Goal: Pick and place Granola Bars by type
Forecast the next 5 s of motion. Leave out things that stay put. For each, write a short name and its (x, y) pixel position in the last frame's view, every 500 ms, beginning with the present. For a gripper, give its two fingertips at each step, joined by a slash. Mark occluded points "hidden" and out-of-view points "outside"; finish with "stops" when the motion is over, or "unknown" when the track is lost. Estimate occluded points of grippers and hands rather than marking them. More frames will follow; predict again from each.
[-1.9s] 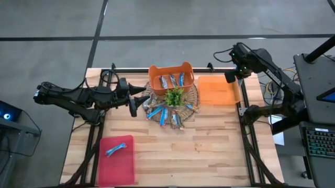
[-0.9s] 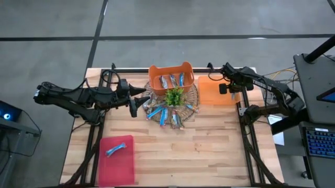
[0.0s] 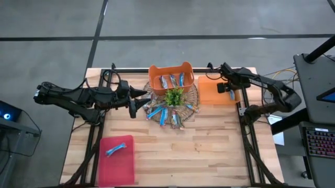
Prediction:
robot's right gripper: (230, 89)/(234, 88) (225, 82)/(232, 82) (208, 78)/(213, 76) (191, 98)/(195, 95) (191, 99)/(197, 95) (183, 106)/(191, 101) (180, 115)/(190, 112) (180, 122)/(188, 118) (179, 126)/(187, 121) (182, 124)/(185, 122) (187, 121)/(188, 121)

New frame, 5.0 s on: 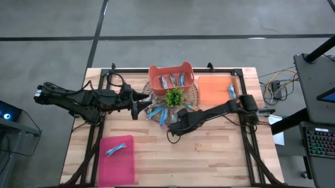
silver and blue granola bar: hidden hidden hidden (212, 84) (218, 86) (222, 89) (225, 92) stops
robot's right gripper: (187, 121)/(188, 121) (197, 119)/(198, 118) (204, 100)/(204, 99) (211, 85)/(212, 85) (221, 79)/(222, 79) (224, 93)/(224, 93) (226, 97)/(226, 97) (225, 95)/(228, 94) (217, 79)/(223, 78) (206, 85)/(215, 81) (193, 111)/(200, 104)

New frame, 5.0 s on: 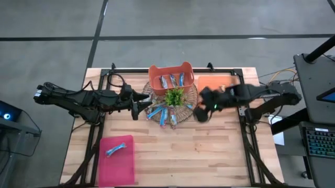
robot's right gripper: (193, 111)/(200, 104) (181, 128)/(187, 119) (183, 114)/(189, 105) (189, 109)/(193, 101) (190, 112)/(194, 104) (189, 113)/(194, 106) (190, 110)/(192, 108) (190, 107)/(190, 107) (193, 105)/(193, 105) (198, 99)/(198, 99) (212, 86)/(212, 86)

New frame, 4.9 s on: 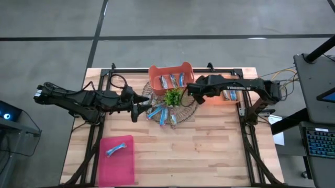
robot's right gripper: (209, 89)/(209, 89) (214, 84)/(214, 84) (213, 83)/(213, 83) (211, 85)/(213, 83) (210, 91)/(214, 85) (209, 95)/(212, 88) (209, 97)/(211, 91) (209, 96)/(210, 94) (209, 89)/(209, 89) (212, 87)/(213, 87) (218, 87)/(218, 87)

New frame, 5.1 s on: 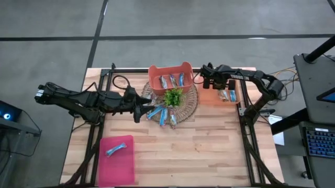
robot's left gripper: (152, 100)/(154, 106) (152, 101)/(154, 107) (152, 101)/(154, 107) (148, 92)/(152, 99) (151, 93)/(157, 102) (149, 99)/(154, 108) (150, 99)/(154, 108) (154, 102)/(157, 111) (154, 103)/(156, 108) (155, 105)/(155, 105) (152, 100)/(152, 100)
robot's right gripper: (219, 87)/(219, 87) (219, 88)/(220, 88) (215, 85)/(220, 85) (204, 82)/(211, 78) (200, 88)/(206, 81) (201, 91)/(205, 83) (200, 96)/(203, 88) (200, 95)/(203, 87) stops

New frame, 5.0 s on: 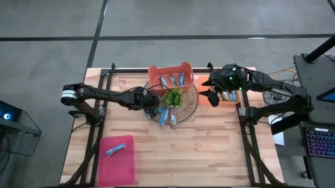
silver granola bar: (157, 101) (154, 93) (163, 84) (173, 76) (184, 77) (187, 76) (188, 76) (188, 75) (196, 73) (204, 75) (211, 79)
robot's left gripper: (152, 100)/(152, 100) (148, 94)/(148, 94) (162, 85)/(162, 85) (168, 77)/(168, 77) (180, 79)/(180, 79) (183, 80)/(183, 80) (183, 79)/(183, 79) (183, 78)/(183, 78) (174, 75)/(176, 81) (167, 78)/(169, 84) (167, 84)/(169, 91)
robot's right gripper: (199, 93)/(201, 86) (198, 92)/(200, 84) (191, 80)/(194, 71) (187, 78)/(188, 69) (183, 80)/(183, 70) (185, 79)/(186, 70) (185, 78)/(185, 72) (185, 75)/(185, 75) (191, 75)/(191, 75) (216, 66)/(216, 66) (216, 73)/(216, 73)

